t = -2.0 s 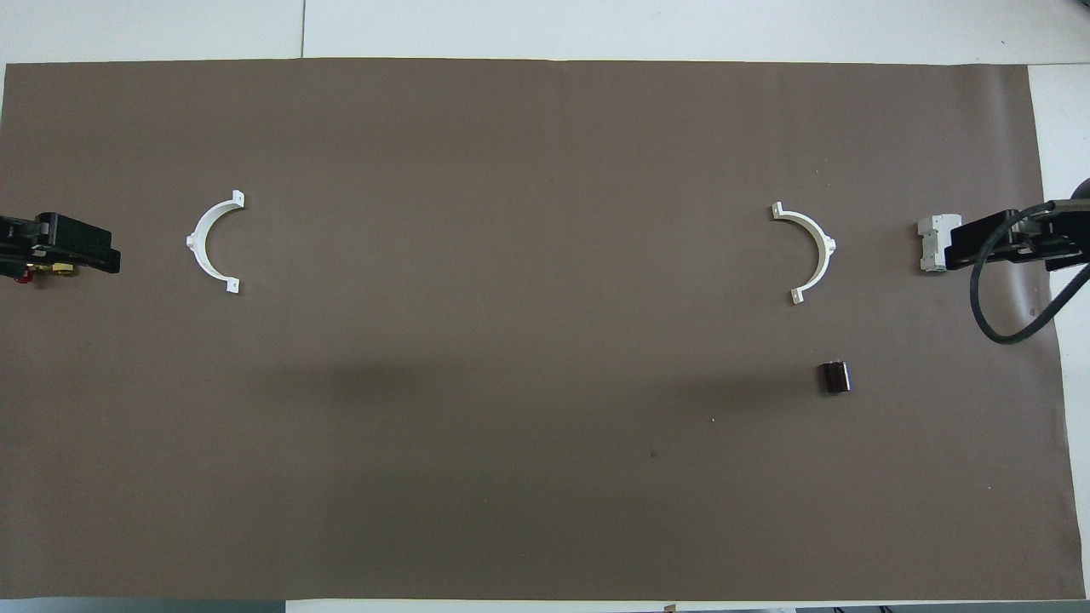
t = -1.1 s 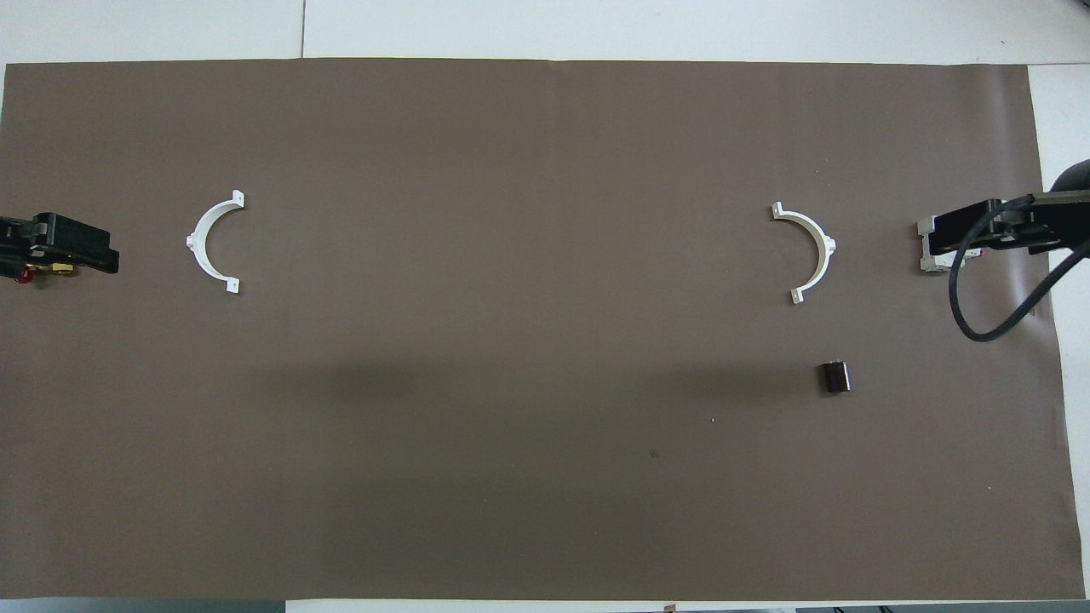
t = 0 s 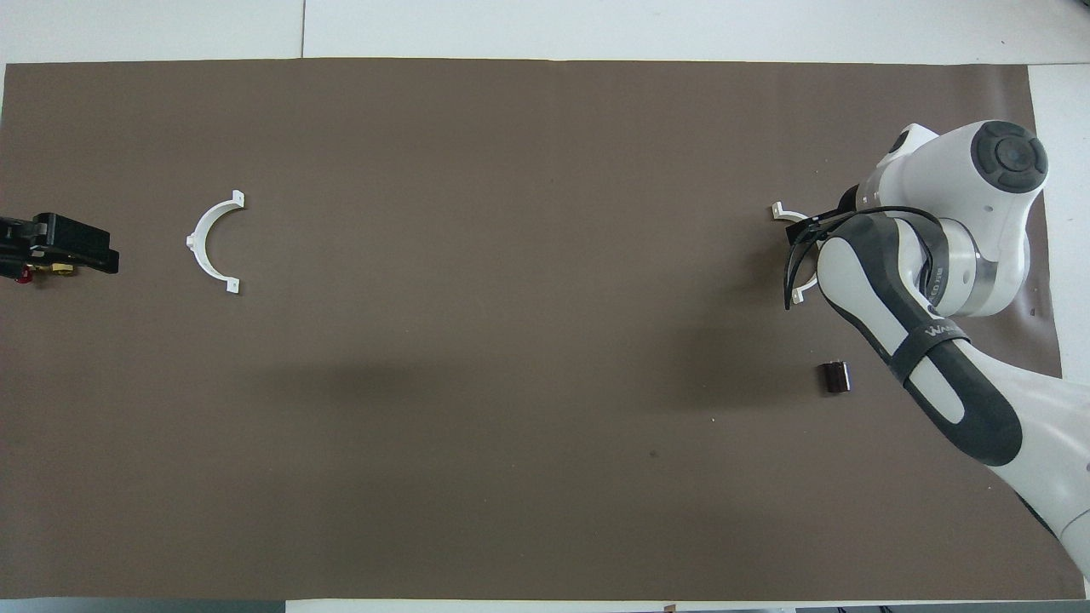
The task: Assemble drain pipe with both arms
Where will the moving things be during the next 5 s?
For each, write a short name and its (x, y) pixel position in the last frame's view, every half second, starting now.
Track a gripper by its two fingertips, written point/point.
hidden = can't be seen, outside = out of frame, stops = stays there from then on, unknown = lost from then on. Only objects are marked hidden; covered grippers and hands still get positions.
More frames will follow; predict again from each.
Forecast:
white half-ring pipe clamp: (804, 252) (804, 252) (785, 242) (617, 258) (580, 265) (589, 269) stops
robot's left gripper: (107, 262)/(16, 267) (107, 262)/(16, 267) (107, 262)/(16, 267) (107, 262)/(16, 267) (107, 262)/(16, 267) (109, 269)/(18, 274) (99, 263)/(7, 270) (157, 245)/(79, 250) (218, 238)/(159, 241) (222, 243)/(172, 246) (204, 239)/(182, 240)
robot's right gripper: (845, 225)/(795, 238) (841, 238)/(805, 249) (819, 237)/(807, 241) (632, 246)/(618, 246) (608, 263)/(595, 263) (615, 266)/(602, 267) (616, 264)/(604, 266) (617, 268)/(604, 270) (658, 236)/(613, 239) (851, 239)/(761, 233) (958, 262)/(860, 258)

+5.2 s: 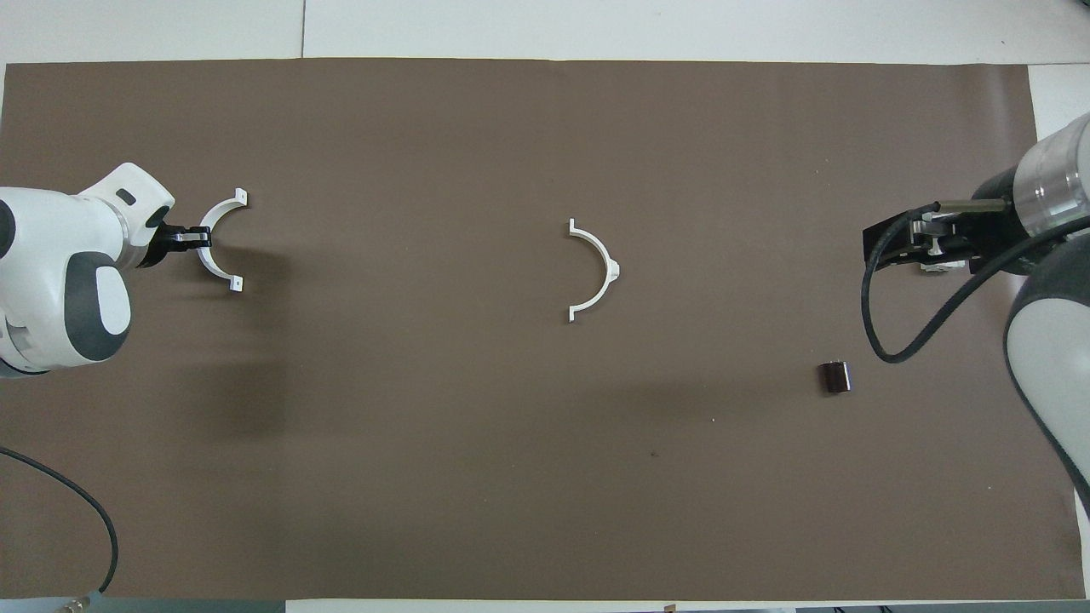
white half-ring pipe clamp: (218, 240) (266, 218) (373, 212) (481, 225) (510, 240) (531, 258) (543, 268) stops
robot's left gripper: (199, 238)/(187, 239) (217, 217)/(204, 218) (373, 219)/(359, 221) (467, 233)/(454, 234) (498, 241)/(485, 242) (518, 260)/(506, 260) (525, 263)/(513, 263) stops
robot's right gripper: (970, 262)/(873, 260) (984, 265)/(887, 261) (1007, 262)/(910, 259) (1024, 260)/(927, 259) (1061, 259)/(964, 258) stops

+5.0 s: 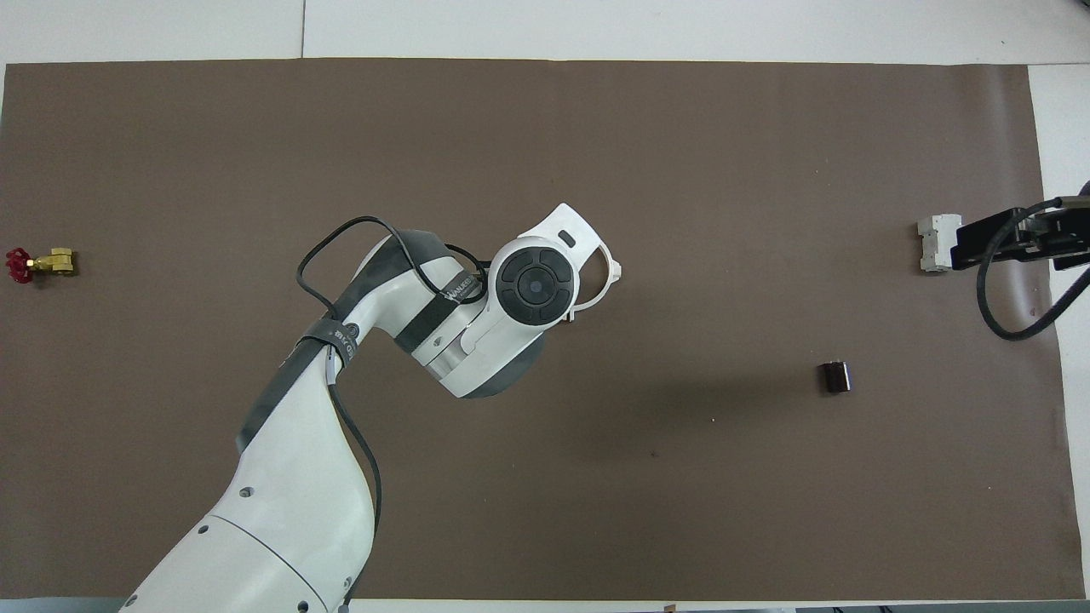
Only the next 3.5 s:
robot's left gripper: (529, 266)/(517, 266) (530, 266)/(518, 266) (533, 265)/(521, 265) (549, 265)/(507, 266) (501, 232)/(440, 239) (338, 225)/(267, 230) (215, 234)/(137, 241) (112, 223)/(22, 231)

